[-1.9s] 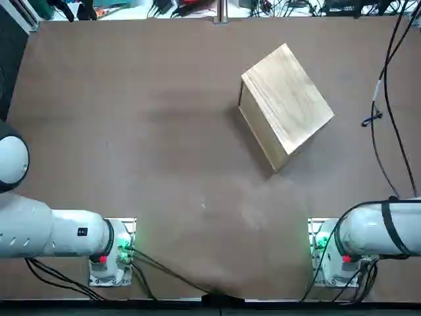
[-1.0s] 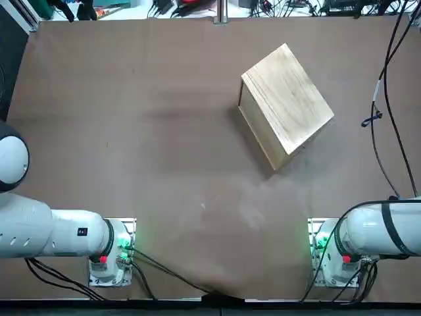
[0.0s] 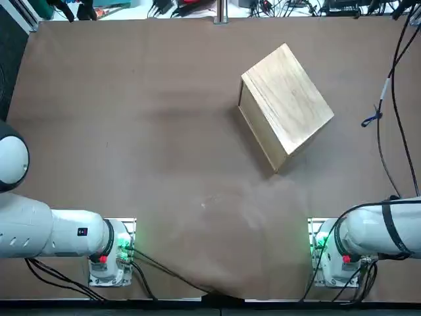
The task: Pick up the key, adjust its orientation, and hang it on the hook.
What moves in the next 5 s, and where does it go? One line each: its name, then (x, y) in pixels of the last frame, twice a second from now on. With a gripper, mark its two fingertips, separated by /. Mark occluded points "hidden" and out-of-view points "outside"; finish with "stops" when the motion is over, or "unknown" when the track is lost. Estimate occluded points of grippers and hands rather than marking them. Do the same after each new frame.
right gripper: (368, 14)/(394, 19) (389, 19)/(414, 31) (411, 29)/(420, 45) (414, 47)/(420, 65) (405, 66)/(419, 84) (391, 85)/(407, 102) (382, 94)/(395, 113) (372, 104)/(383, 123) (368, 110)/(379, 128) (364, 114)/(376, 132) (362, 118)/(373, 136)

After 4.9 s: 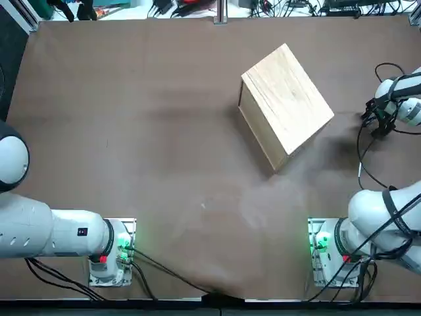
key with blue strap: (372, 117) (372, 117) (372, 117) (373, 111) (373, 105) (373, 99) (371, 85) (369, 71) (359, 67) (345, 62) (329, 57)
right gripper: (362, 118)/(373, 136) (362, 118)/(372, 136) (365, 122)/(368, 128) (366, 117)/(369, 122) (367, 111)/(370, 115) (368, 105)/(371, 109) (368, 91)/(371, 96) (368, 78)/(370, 84) (361, 76)/(364, 81) (351, 74)/(354, 78) (335, 68)/(339, 72)

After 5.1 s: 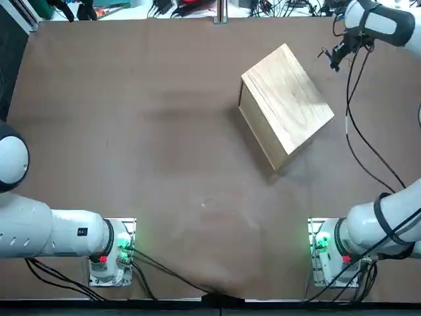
key with blue strap: (326, 57) (314, 53) (305, 54) (298, 55) (297, 56) (296, 57) (296, 58) (297, 59) (296, 60) (296, 61) hidden
right gripper: (332, 66)/(337, 70) (320, 63)/(326, 65) (312, 63)/(318, 65) (305, 64)/(310, 65) (304, 64)/(309, 65) (302, 64)/(308, 65) (302, 65)/(307, 65) stops

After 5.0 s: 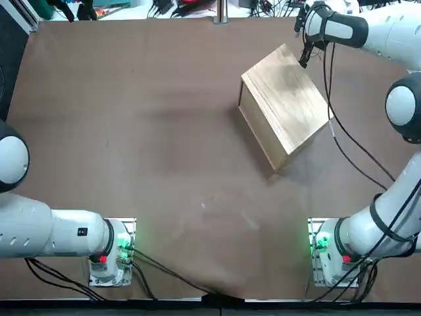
right gripper: (301, 66)/(305, 67) (301, 66)/(305, 68) (301, 66)/(305, 68) (301, 67)/(305, 69) (301, 67)/(304, 69) (302, 62)/(303, 67) (308, 54)/(305, 67) (321, 53)/(316, 66) (337, 55)/(333, 60) (341, 46)/(350, 45) (345, 34)/(363, 33)

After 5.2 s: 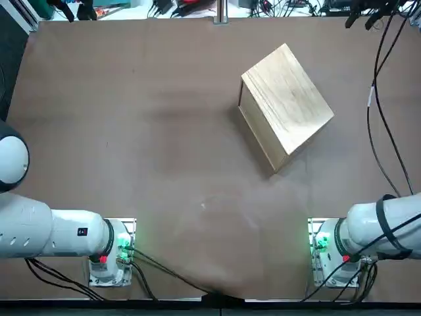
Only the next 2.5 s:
right gripper: (347, 27)/(367, 29) (352, 22)/(375, 27) (356, 18)/(380, 21) (357, 17)/(383, 20) stops

